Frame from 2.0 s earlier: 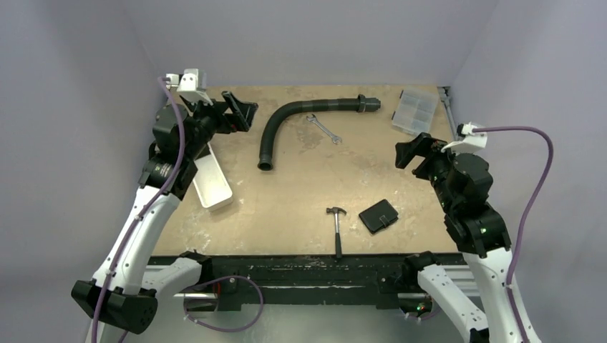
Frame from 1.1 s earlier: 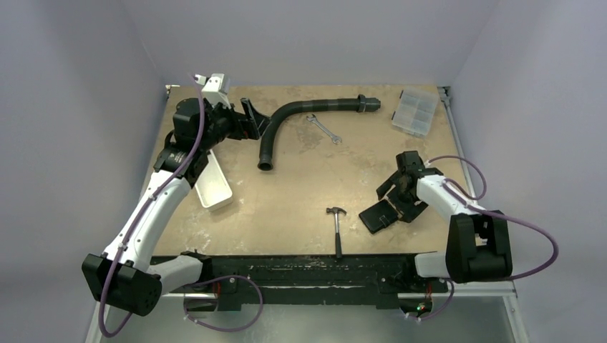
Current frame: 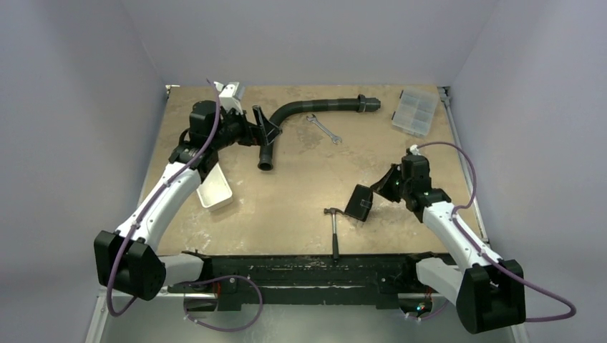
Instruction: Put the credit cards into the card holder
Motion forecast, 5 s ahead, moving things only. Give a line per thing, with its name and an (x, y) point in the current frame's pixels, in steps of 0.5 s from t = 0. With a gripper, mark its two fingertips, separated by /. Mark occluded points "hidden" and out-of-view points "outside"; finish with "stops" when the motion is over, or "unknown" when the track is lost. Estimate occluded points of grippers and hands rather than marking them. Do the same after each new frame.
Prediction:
black card holder: (358, 203) (348, 197) (342, 194) (340, 191) (329, 184) (319, 179) (317, 181) (316, 181) (315, 188) (309, 191) (291, 199)
robot's left gripper: (260, 128)/(282, 130) (322, 183)/(346, 203) (324, 195)/(341, 217) (328, 195)/(331, 197) (306, 171)/(309, 173) (318, 188)/(319, 190) (317, 192)/(318, 193) (316, 192)/(317, 193) (315, 197)/(316, 198) (306, 198)/(309, 199) (286, 208)/(289, 210)
robot's right gripper: (372, 188)/(372, 188) (361, 172)/(361, 172) (356, 184)/(356, 184) (353, 177)/(357, 188) (336, 182)/(342, 179) (325, 185)/(327, 182) (316, 186)/(320, 184) (313, 183)/(313, 183) (318, 180)/(318, 180) (311, 158)/(315, 170) (308, 187)/(320, 193)

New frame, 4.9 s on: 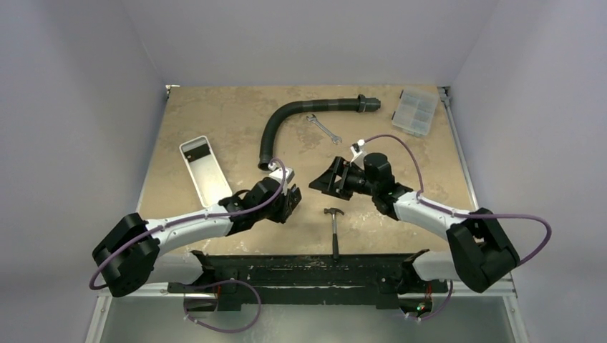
black card holder: (291, 199) (291, 201) (291, 205) (293, 208) (293, 208) (293, 208) (294, 208) (296, 208) (298, 208) stops
robot's left gripper: (287, 209)/(290, 210) (286, 208)/(289, 210) (286, 211)/(289, 212) (293, 215)/(296, 217) (293, 215)/(296, 216) (293, 214)/(296, 215) (294, 214)/(297, 215) (280, 202)/(298, 208) (276, 197)/(296, 202) (276, 205)/(286, 206) (288, 207)/(290, 207)
robot's right gripper: (310, 185)/(322, 191) (289, 201)/(292, 207) (292, 204)/(294, 214) (295, 197)/(296, 202) (296, 196)/(297, 202) (296, 198)/(299, 205) (298, 198)/(298, 198) (292, 191)/(292, 191) (300, 196)/(300, 196) (298, 192)/(298, 192) (294, 184)/(301, 186)

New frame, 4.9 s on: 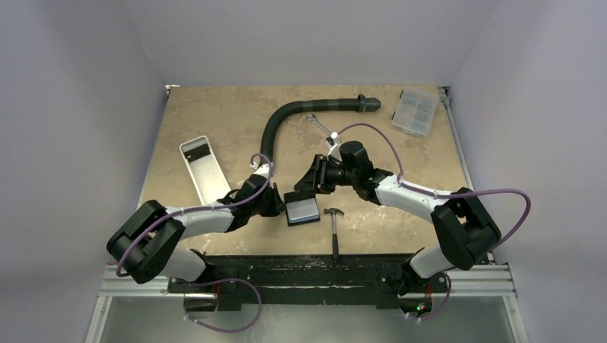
robot's left gripper: (285, 206)/(286, 206) (287, 208)/(295, 208) (288, 198)/(296, 197) (291, 191)/(295, 190) (293, 190)/(296, 190) (292, 192)/(295, 191) (293, 192)/(296, 192) (293, 193)/(296, 192) (280, 185)/(293, 182) (278, 199)/(283, 198) (295, 201)/(296, 201)
robot's right gripper: (295, 187)/(302, 189) (287, 181)/(297, 183) (284, 180)/(299, 182) (311, 173)/(326, 175) (304, 199)/(318, 203) (308, 199)/(324, 202) (305, 200)/(319, 203) (297, 197)/(306, 202) (296, 193)/(304, 200) (291, 181)/(300, 187) (294, 185)/(306, 189)

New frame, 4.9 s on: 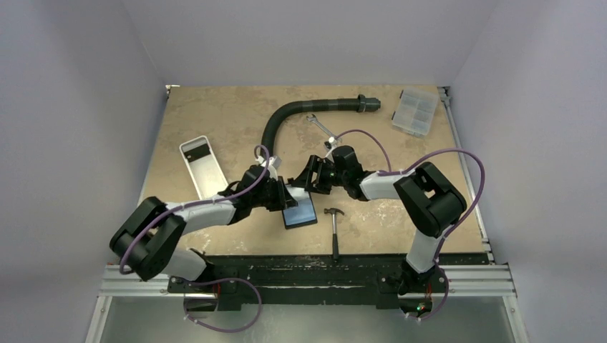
black card holder: (298, 205) (298, 205) (298, 205) (298, 206) (299, 203) (300, 201) (297, 194) (295, 189) stops
robot's left gripper: (295, 203)/(297, 203) (293, 197)/(294, 197) (300, 190)/(301, 189) (295, 192)/(296, 192) (288, 195)/(289, 194) (285, 197)/(285, 197) (284, 197)/(285, 196) (292, 187)/(293, 186) (284, 177)/(286, 176) (200, 150)/(220, 139) (197, 165)/(211, 145)
robot's right gripper: (293, 184)/(305, 189) (294, 194)/(301, 193) (296, 218)/(298, 218) (293, 211)/(295, 212) (297, 214)/(301, 214) (299, 203)/(311, 200) (291, 226)/(293, 225) (321, 192)/(325, 192) (309, 187)/(325, 183) (288, 196)/(303, 191) (286, 196)/(300, 189)

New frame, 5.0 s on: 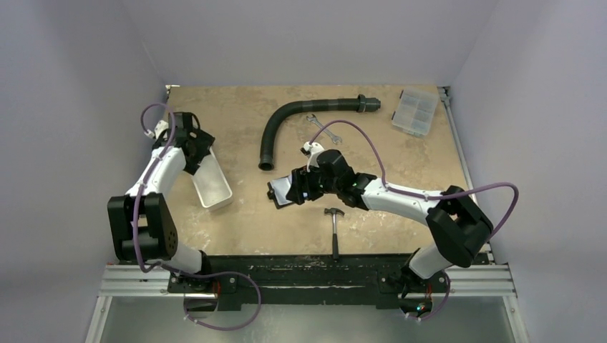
black credit card: hidden (197, 153) (197, 153) (197, 151) (196, 149) (195, 147) (194, 144) (195, 131) (199, 96) (301, 146) (295, 184)
robot's left gripper: (198, 165)/(211, 144) (199, 160)/(197, 135) (200, 157)/(196, 133) (198, 149)/(197, 140) (198, 147)/(197, 142) (196, 145)/(196, 141) (194, 140)/(194, 138) (192, 135)/(192, 133) (189, 102)/(189, 101) (302, 147)/(303, 147) (290, 189)/(291, 189)
robot's right gripper: (287, 196)/(301, 189) (288, 197)/(301, 190) (288, 196)/(302, 189) (289, 197)/(302, 190) (288, 198)/(301, 191) (287, 198)/(300, 191) (287, 198)/(300, 191) (287, 198)/(299, 191) (288, 198)/(300, 191) (317, 180)/(329, 174) (317, 188)/(329, 187)

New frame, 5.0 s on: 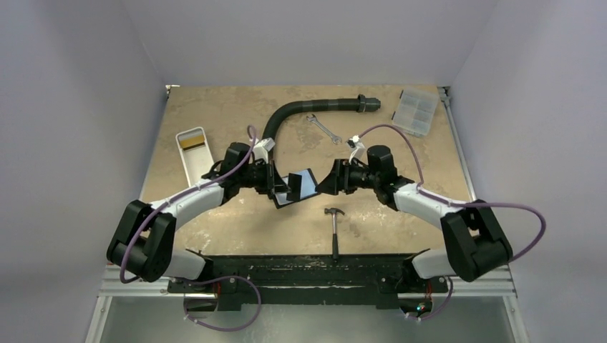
robot's left gripper: (289, 189)/(290, 189) (277, 190)/(277, 189) (281, 195)/(282, 195) (284, 195)/(285, 194) (286, 191)/(287, 191) (287, 189)/(288, 188) (287, 188)/(288, 187) (290, 189)/(291, 188) stops
robot's right gripper: (316, 188)/(326, 187) (307, 179)/(308, 179) stops

